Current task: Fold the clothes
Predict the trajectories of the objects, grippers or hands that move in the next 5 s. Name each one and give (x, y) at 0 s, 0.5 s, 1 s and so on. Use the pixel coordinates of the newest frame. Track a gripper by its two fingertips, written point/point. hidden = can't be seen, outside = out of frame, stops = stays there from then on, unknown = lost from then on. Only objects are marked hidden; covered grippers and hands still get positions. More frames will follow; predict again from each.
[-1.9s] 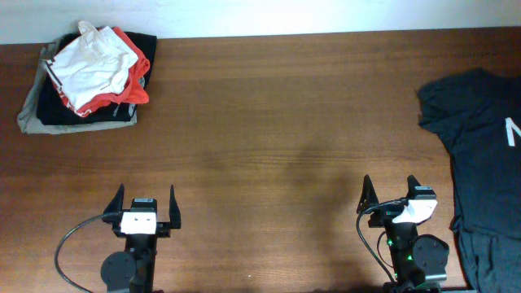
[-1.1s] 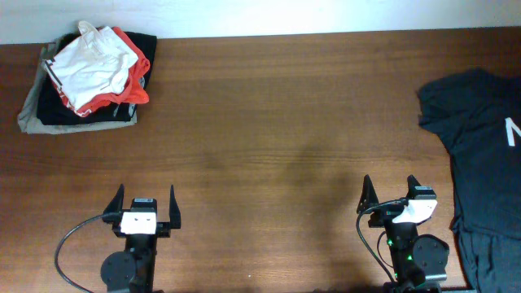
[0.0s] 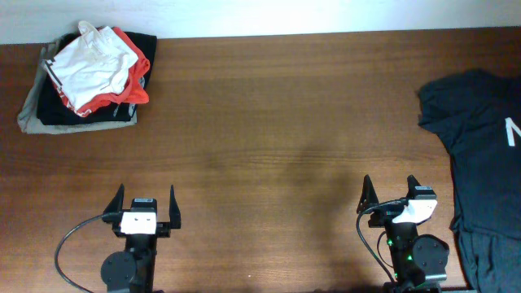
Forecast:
robot's right gripper: (368, 176)/(409, 177) (368, 176)/(409, 176) (352, 181)/(381, 176) (343, 187)/(368, 179) (344, 187)/(374, 171) (383, 130)/(430, 133) (399, 90)/(446, 96) (454, 109)/(497, 126) (459, 110)/(491, 124) (450, 123)/(476, 135) (454, 129)/(462, 133)

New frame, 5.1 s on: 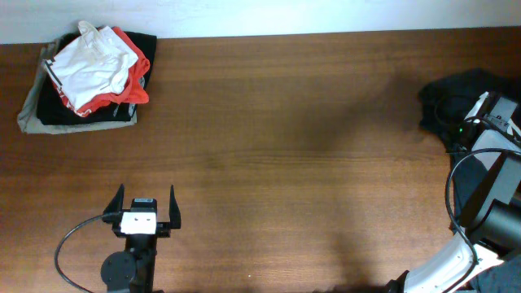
dark green T-shirt: (492, 169) (492, 169) (478, 168) (408, 161) (337, 155) (309, 152) stops
robot's left gripper: (123, 186)/(169, 186) (123, 186)/(169, 186) (123, 186)/(169, 186) (123, 186)/(169, 186) (123, 186)/(169, 186) (123, 186)/(169, 186) (123, 186)/(169, 186) (123, 186)/(169, 186) (123, 186)/(169, 186) (123, 186)/(169, 186) (150, 174)/(194, 189)
robot's right gripper: (455, 129)/(460, 132) (452, 128)/(462, 133) (456, 131)/(456, 131) (400, 91)/(400, 91) (231, 131)/(232, 131) (221, 127)/(253, 112) (349, 103)/(388, 108) (349, 113)/(386, 122) (348, 133)/(390, 140) (392, 151)/(438, 166) (375, 144)/(414, 159)

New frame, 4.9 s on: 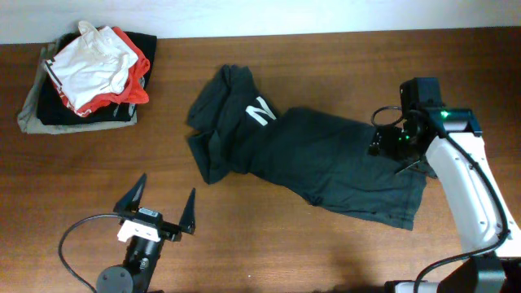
dark green T-shirt: (308, 152) (308, 152) (308, 152) (308, 152) (308, 152) (308, 152) (307, 153) (305, 155) (297, 160) stops
robot's left gripper: (145, 175)/(190, 187) (160, 141)/(198, 155) (190, 137)/(223, 137) (191, 148)/(224, 146) (201, 150)/(231, 148) (210, 148)/(221, 147) (213, 148)/(218, 148) (206, 164)/(206, 164) (172, 185)/(199, 177) (176, 159)/(193, 154) (187, 163)/(189, 163)
robot's right gripper: (379, 150)/(419, 165) (367, 135)/(404, 151) (366, 134)/(404, 150) (366, 130)/(403, 146) stops

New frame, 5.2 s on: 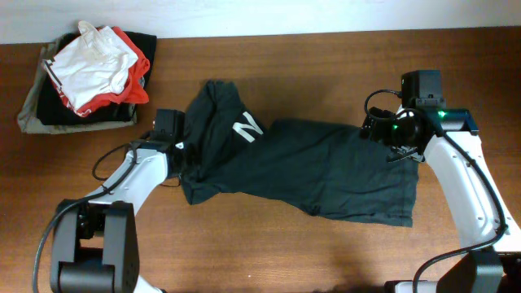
robot's left gripper: (184, 164)/(184, 164) (147, 171)/(147, 171) (141, 178)/(174, 160) (154, 193)/(185, 174) (162, 192)/(192, 175) (170, 183)/(176, 180) (175, 180)/(175, 180) (176, 179)/(176, 179) (177, 178)/(177, 178) stops
robot's right gripper: (366, 129)/(403, 145) (366, 128)/(403, 145) (366, 128)/(403, 144) (366, 128)/(403, 144) (366, 128)/(403, 144) (366, 128)/(403, 144) (396, 156)/(435, 177) (395, 177)/(424, 199) (380, 196)/(398, 211) (387, 200)/(390, 202) (383, 209)/(388, 212)

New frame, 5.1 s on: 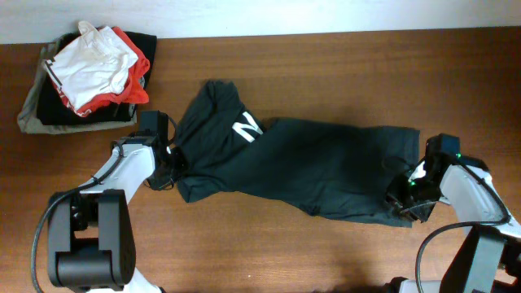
dark green T-shirt: (295, 160) (295, 160) (295, 160) (295, 160) (295, 160) (295, 160) (295, 160) (295, 160) (295, 160) (291, 169) (275, 177)
robot's left gripper: (179, 177)/(179, 177) (181, 176)/(181, 176) (181, 176)/(181, 176) (181, 176)/(181, 176) (182, 176)/(182, 176) (182, 176)/(182, 176) (182, 175)/(182, 175) (182, 175)/(182, 175) (175, 167)/(175, 167) (138, 144)/(138, 144) (51, 152)/(51, 152)
robot's right gripper: (382, 202)/(393, 212) (377, 200)/(396, 215) (370, 204)/(386, 220) (373, 202)/(385, 214) (387, 206)/(396, 214) (387, 205)/(396, 213) (389, 204)/(395, 210) (392, 206)/(392, 206) (404, 183)/(404, 183) (435, 158)/(435, 158) (509, 132)/(509, 132)

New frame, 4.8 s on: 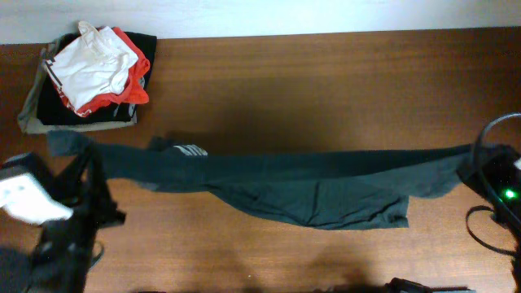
dark green T-shirt: (285, 179) (261, 174) (305, 151) (295, 157) (295, 157) (280, 151) (265, 145) (259, 144) (256, 144) (261, 145) (277, 146)
robot's left gripper: (93, 143)/(93, 143) (54, 96)/(54, 96) (169, 48)/(169, 48) (147, 68)/(182, 54) (209, 119)/(209, 119) (234, 147)/(234, 147) (189, 133)/(189, 133) (164, 135)/(165, 135) (165, 135)/(166, 134) (165, 135)/(166, 135) (176, 137)/(177, 137)
robot's right gripper: (474, 145)/(474, 145) (510, 103)/(510, 103) (449, 57)/(453, 60) (418, 78)/(450, 100) (393, 114)/(399, 117) (377, 147)/(381, 148) (386, 151)/(386, 151) (391, 153)/(391, 153) (358, 141)/(358, 141) (355, 147)/(355, 147) (372, 148)/(373, 148)

